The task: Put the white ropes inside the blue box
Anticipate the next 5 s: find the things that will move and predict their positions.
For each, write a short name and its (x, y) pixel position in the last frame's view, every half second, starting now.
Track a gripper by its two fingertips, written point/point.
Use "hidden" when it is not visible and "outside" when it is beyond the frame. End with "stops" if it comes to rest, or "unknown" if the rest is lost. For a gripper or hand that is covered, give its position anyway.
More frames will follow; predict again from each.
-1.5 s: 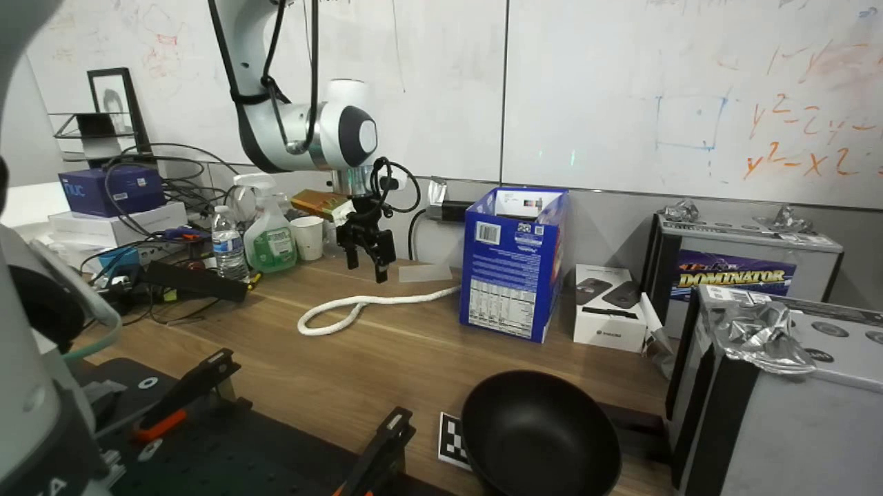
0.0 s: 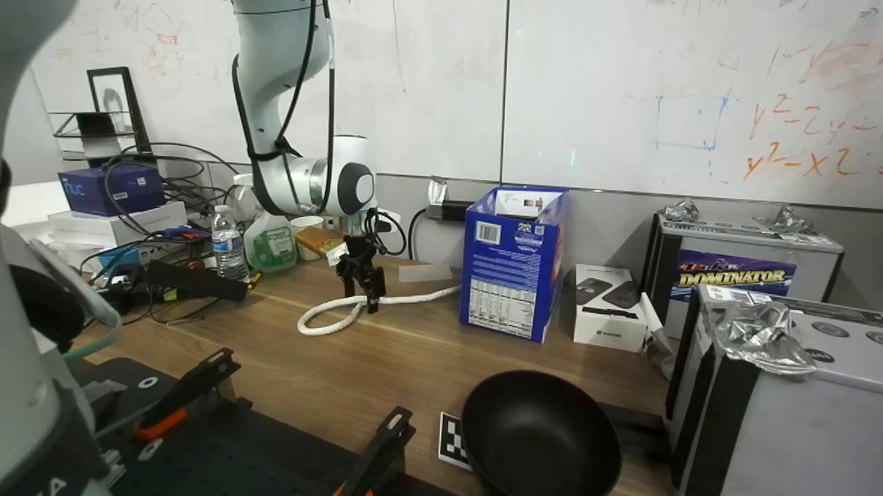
white rope: (364, 309) (364, 309) (364, 309) (366, 310) (376, 300) (407, 257) (444, 185) (470, 124) (497, 107) (502, 133) (509, 155)
gripper: (372, 311)/(350, 297) (373, 312)/(351, 297) (372, 312)/(355, 301) (368, 309)/(364, 306) (379, 303)/(376, 302) (421, 243)/(418, 243) (454, 156)/(450, 156) (472, 90)/(468, 91) (496, 73)/(492, 75) (503, 90)/(500, 91) (514, 131)/(510, 132)

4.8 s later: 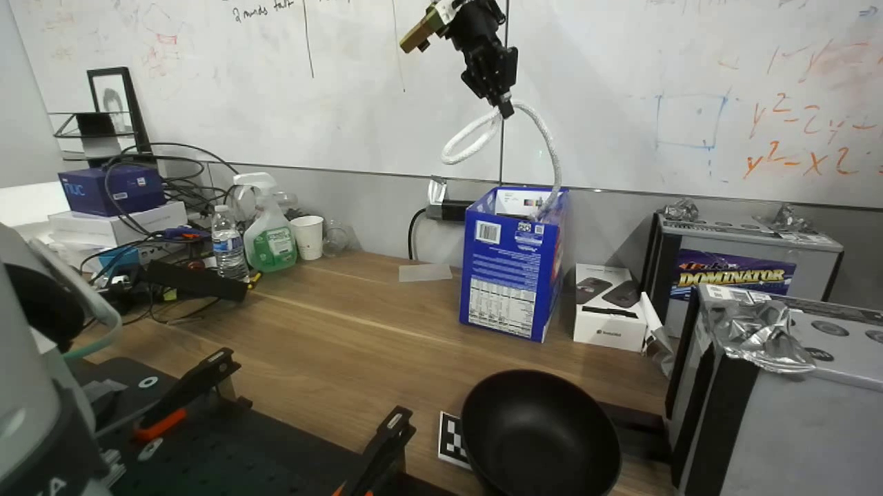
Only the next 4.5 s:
white rope: (505, 149) (515, 165) (525, 180) (527, 198) hidden hidden hidden hidden hidden hidden
gripper: (509, 116)/(505, 117) (525, 146)/(520, 147) (546, 153)/(541, 153) (546, 174)/(542, 174) (532, 190)/(528, 190) (526, 199)/(506, 195) (511, 175)/(469, 173) (470, 152)/(422, 152) (425, 75)/(366, 82) outside/(288, 6)

